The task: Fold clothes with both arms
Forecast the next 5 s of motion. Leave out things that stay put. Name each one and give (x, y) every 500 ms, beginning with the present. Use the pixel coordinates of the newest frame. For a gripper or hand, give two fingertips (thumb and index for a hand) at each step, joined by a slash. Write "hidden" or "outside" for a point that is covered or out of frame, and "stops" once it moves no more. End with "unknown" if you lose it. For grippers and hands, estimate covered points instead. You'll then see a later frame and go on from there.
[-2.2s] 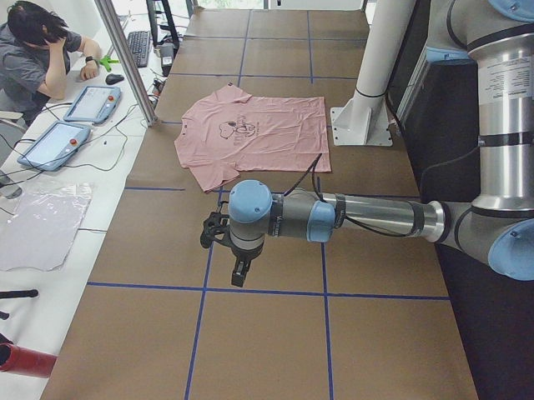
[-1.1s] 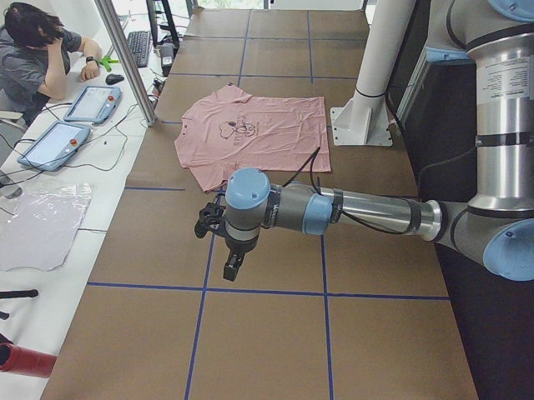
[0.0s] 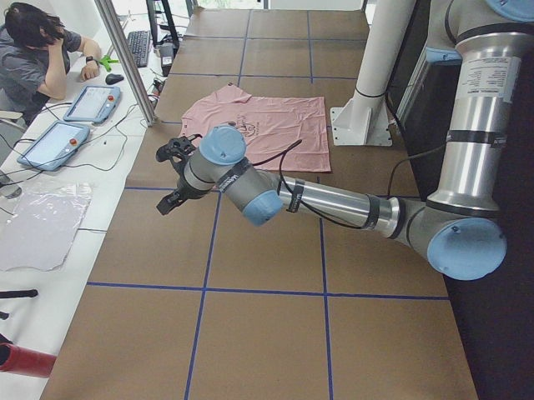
robot's left gripper: (165, 210)/(191, 193) (175, 189)/(198, 174) (182, 184)/(205, 170) stops
robot's right gripper: (258, 4)/outside (241, 14)/(241, 9) (236, 47)/(238, 42) (229, 77)/(232, 72) (228, 83)/(231, 78) (229, 87)/(231, 82) (230, 88)/(232, 84) (229, 87)/(230, 87) (225, 89)/(226, 89) (224, 102)/(224, 101) (220, 106)/(224, 102)

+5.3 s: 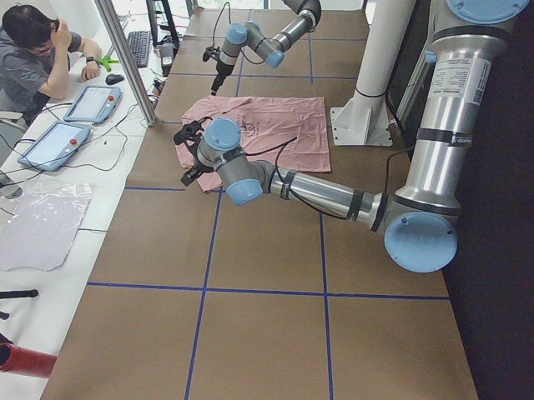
hand on the left: (53, 28)/(60, 19) (52, 29)/(58, 22) (51, 32)/(53, 25) (51, 38)/(48, 28) (55, 36)/(54, 26) (61, 31)/(65, 23) (60, 30)/(65, 21) (54, 31)/(57, 22) (47, 33)/(48, 23) (38, 34)/(36, 24) (29, 35)/(25, 25)
robot's left gripper: (188, 181)/(209, 165) (191, 167)/(205, 150) (190, 170)/(196, 157) (193, 180)/(199, 170) (196, 191)/(201, 181) (198, 192)/(202, 183) (200, 192)/(203, 186) (204, 189)/(204, 189) (207, 177)/(207, 177) (209, 153)/(209, 153) (208, 142)/(209, 141)
robot's right gripper: (215, 98)/(221, 89) (218, 62)/(220, 54) (227, 48)/(227, 40) stops

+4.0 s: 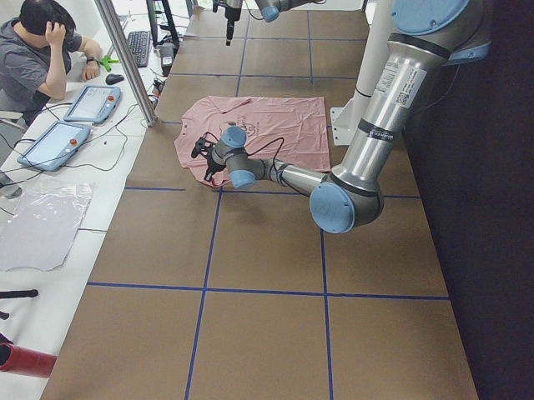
hand on the left: (48, 33)/(48, 23) (38, 34)/(37, 24) (29, 35)/(26, 25) (20, 36)/(14, 27) (23, 34)/(22, 25) (26, 33)/(29, 23) (29, 32)/(37, 21) (30, 37)/(37, 31) (28, 38)/(36, 33) (26, 39)/(34, 34) (24, 40)/(32, 35)
robot's left gripper: (207, 178)/(207, 178) (209, 155)/(209, 155) (209, 142)/(209, 142) (213, 136)/(217, 128) (244, 130)/(251, 115) (279, 135)/(284, 118) (311, 151)/(311, 135) (325, 162)/(324, 149) (326, 165)/(325, 152) (326, 168)/(325, 156) (326, 172)/(325, 161)
robot's right gripper: (228, 47)/(229, 39) (228, 47)/(229, 40) (228, 48)/(228, 40) (231, 50)/(232, 43) (263, 59)/(265, 53) (294, 69)/(296, 63) (308, 75)/(310, 70) stops

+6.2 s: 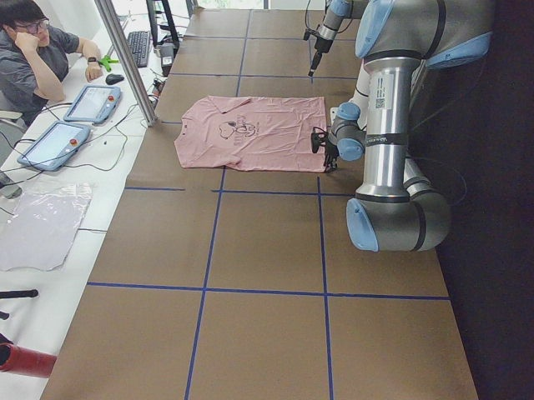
pink t-shirt: (255, 134) (255, 134) (255, 134) (255, 134) (255, 134) (255, 134) (255, 134) (260, 132) (269, 129) (277, 126) (272, 128)
robot's left gripper: (326, 173)/(325, 166) (326, 171)/(326, 168) (326, 168)/(326, 168) (325, 166)/(325, 165) (323, 165)/(323, 165) (323, 165)/(323, 165) (323, 165)/(323, 165) (323, 165)/(323, 165) (326, 154)/(326, 154) (347, 119)/(347, 118) (329, 109)/(329, 108)
robot's right gripper: (310, 77)/(312, 71) (310, 77)/(312, 71) (311, 79)/(313, 73) (315, 88)/(317, 83) (321, 97)/(322, 92) (322, 101)/(323, 95) (322, 102)/(323, 97) (322, 100)/(322, 99) (321, 90)/(321, 90) (329, 57)/(329, 57) (315, 46)/(315, 46)

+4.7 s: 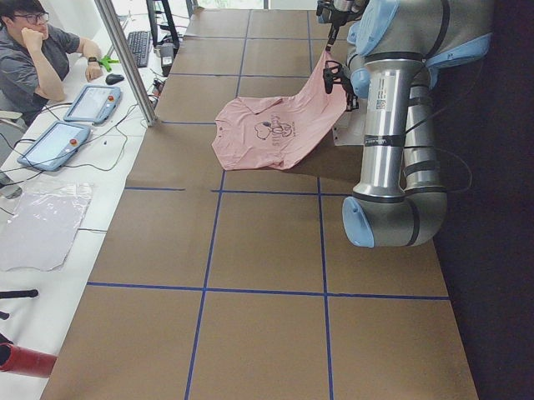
pink t-shirt: (279, 125) (268, 129) (258, 133) stops
robot's left gripper: (348, 112)/(348, 111) (312, 110)/(312, 109) (257, 121)/(257, 121) (232, 141)/(232, 140) (225, 158)/(225, 158) (224, 160)/(224, 160) (224, 160)/(226, 155) (235, 159)/(244, 145) (269, 170)/(273, 155) (286, 172)/(288, 161) (290, 172)/(292, 163)
robot's right gripper: (328, 52)/(328, 52) (306, 46)/(306, 46) (271, 61)/(271, 61) (246, 78)/(247, 78) (238, 90)/(238, 90) (234, 88)/(234, 88) (234, 91)/(236, 88) (238, 80)/(240, 69) (241, 75)/(242, 65) stops

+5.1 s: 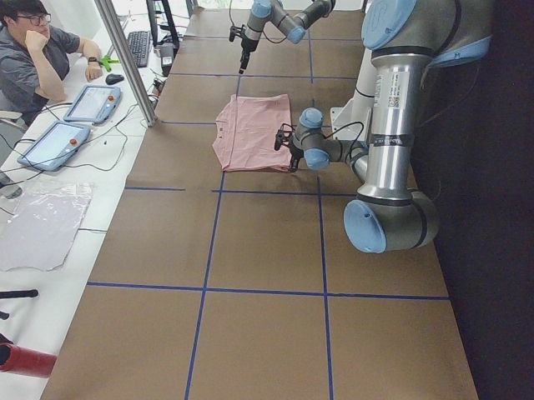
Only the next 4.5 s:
pink t-shirt: (256, 134) (255, 136) (254, 137) (247, 143) (230, 152) (222, 157) stops
robot's left gripper: (290, 171)/(292, 163) (293, 169)/(293, 167) (293, 169)/(293, 169) (253, 184)/(253, 184) (185, 190)/(185, 190) (163, 191)/(166, 188) (157, 189)/(172, 178) (158, 186)/(174, 175) stops
robot's right gripper: (241, 75)/(242, 64) (241, 74)/(242, 64) (241, 74)/(242, 64) (242, 75)/(243, 65) (241, 75)/(243, 65) (241, 76)/(243, 67) (237, 99)/(243, 91) (241, 124)/(248, 115) (247, 130)/(253, 122) (252, 134)/(257, 127)

